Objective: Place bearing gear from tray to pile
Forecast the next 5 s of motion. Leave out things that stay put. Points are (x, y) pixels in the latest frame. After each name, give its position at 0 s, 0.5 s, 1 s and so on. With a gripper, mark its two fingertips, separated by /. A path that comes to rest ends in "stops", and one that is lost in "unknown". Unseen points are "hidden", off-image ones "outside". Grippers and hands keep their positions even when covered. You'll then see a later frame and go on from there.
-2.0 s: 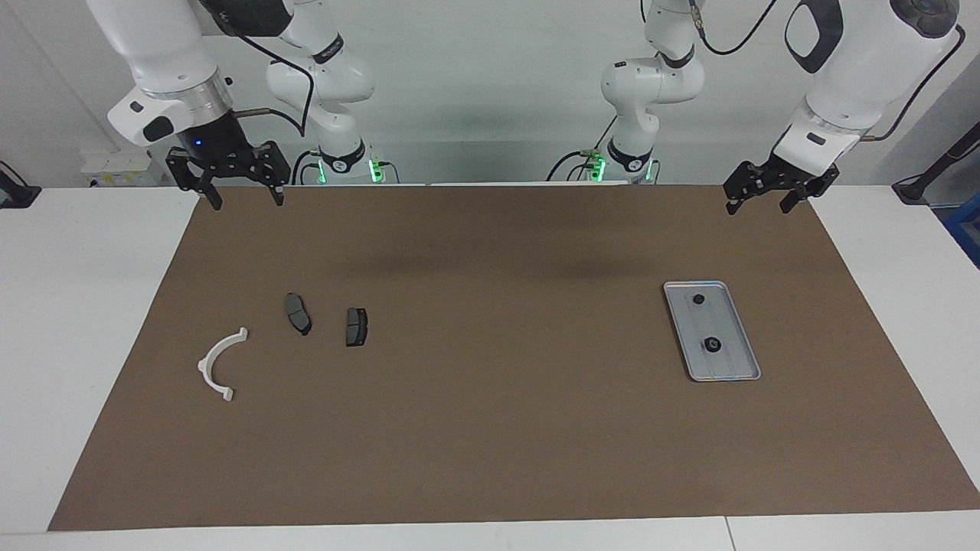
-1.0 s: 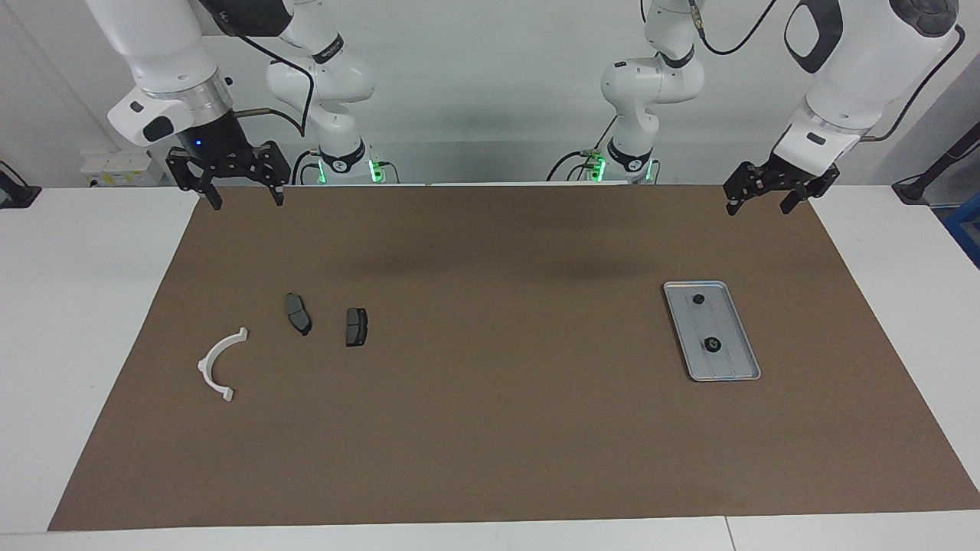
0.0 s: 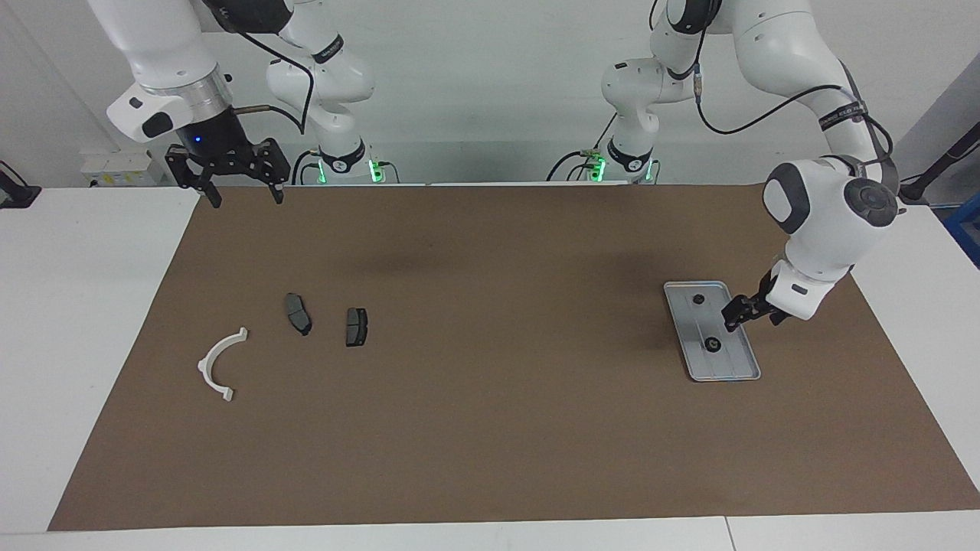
larger black bearing gear: (712, 344) (712, 344) (712, 344) (711, 344) (693, 341) (573, 328) (538, 324) stops
robot's left gripper: (733, 328)/(774, 321) (714, 348)/(744, 339) (706, 348)/(732, 341) (707, 349)/(724, 344) (690, 347)/(703, 342) (552, 330)/(565, 323) (536, 333)/(548, 326) (533, 330)/(545, 323) (531, 334)/(563, 316) (627, 307)/(665, 298) (681, 299)/(714, 299)
robot's right gripper: (220, 203)/(277, 200) (220, 203)/(277, 200) (220, 202)/(278, 199) (221, 201)/(278, 198) (221, 201)/(278, 197) (258, 213)/(313, 212) (277, 228)/(329, 228) (284, 227)/(336, 227) (286, 227)/(338, 226) (356, 234)/(404, 239) (450, 267)/(492, 276)

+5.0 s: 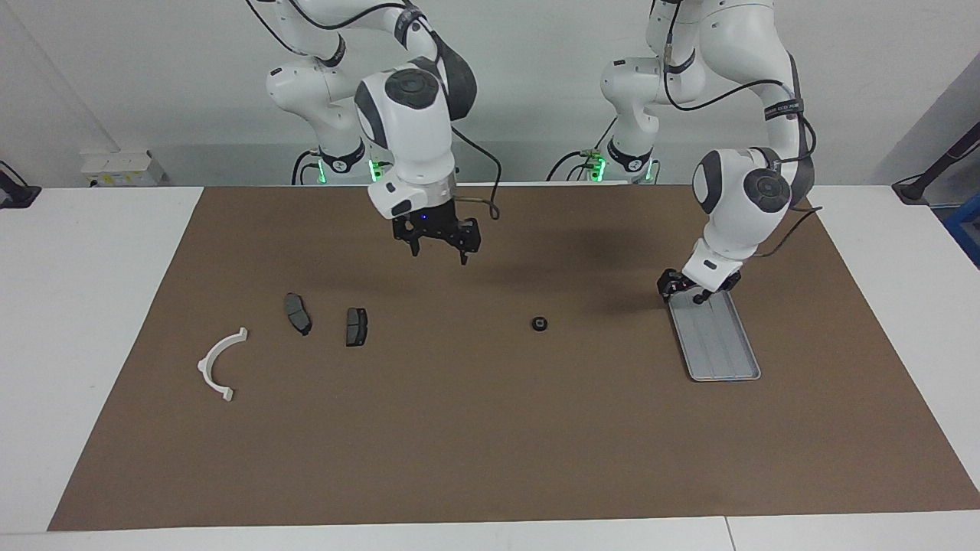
larger black bearing gear: (539, 323) (539, 323) (539, 323) (539, 323) (539, 323) (539, 323) (539, 323) (520, 318) (495, 312) (470, 306) (346, 323)
smaller black bearing gear: (698, 298) (698, 298) (698, 298) (698, 298) (698, 298) (706, 300) (710, 301) (697, 303) (678, 305) (660, 307) (579, 317)
robot's left gripper: (679, 299)/(713, 299) (685, 297)/(716, 295) (684, 299)/(711, 297) (685, 299)/(708, 297) (689, 299)/(701, 298) (698, 300)/(708, 299) (706, 302)/(715, 301) (703, 303)/(713, 301) (692, 306)/(701, 304) (674, 308)/(683, 306) (555, 320)/(564, 316)
robot's right gripper: (445, 265)/(488, 274) (492, 296)/(533, 308) (516, 312)/(556, 323) (520, 315)/(559, 327) (523, 316)/(563, 326) (524, 319)/(560, 327) (530, 321)/(554, 326) (535, 323)/(549, 326) (532, 320)/(546, 323) (490, 304)/(507, 308) (317, 316)/(337, 313)

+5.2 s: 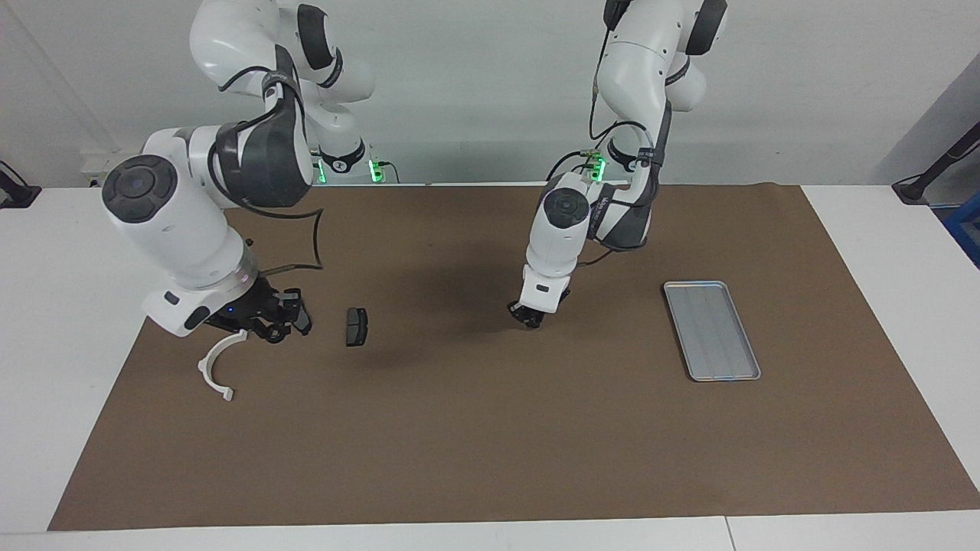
larger black bearing gear: (274, 334) (275, 383) (284, 399) stops
robot's left gripper: (528, 326)/(536, 322) (526, 328)/(539, 321) (583, 318)/(617, 299) (711, 245)/(750, 232) (714, 228)/(755, 216) (737, 238)/(779, 226) (734, 234)/(776, 224) (731, 230)/(774, 221) (725, 227)/(770, 219) (721, 218)/(767, 211) (722, 214)/(768, 207)
robot's right gripper: (266, 333)/(286, 330) (267, 385)/(285, 382) (276, 399)/(293, 397) (281, 385)/(318, 380) (364, 321)/(413, 325) (471, 283)/(514, 295) (510, 303)/(550, 314) (513, 312)/(552, 323) (513, 318)/(552, 328) (524, 324)/(548, 330) (531, 327)/(542, 329)

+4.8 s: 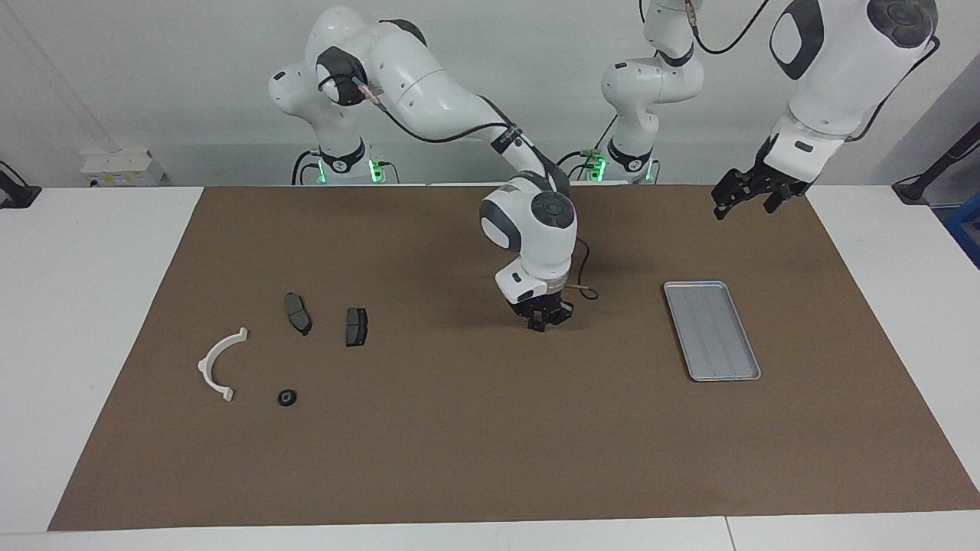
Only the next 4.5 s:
smaller black bearing gear: (534, 324) (507, 331) (372, 369) (325, 397) stops
robot's right gripper: (532, 327)/(542, 329) (491, 334)/(502, 337) (359, 372)/(372, 371) (323, 403)/(335, 402) (321, 403)/(345, 399) (304, 401)/(351, 395) (285, 395)/(334, 391) (239, 303)/(295, 301) (229, 200)/(286, 199) (230, 184)/(286, 183)

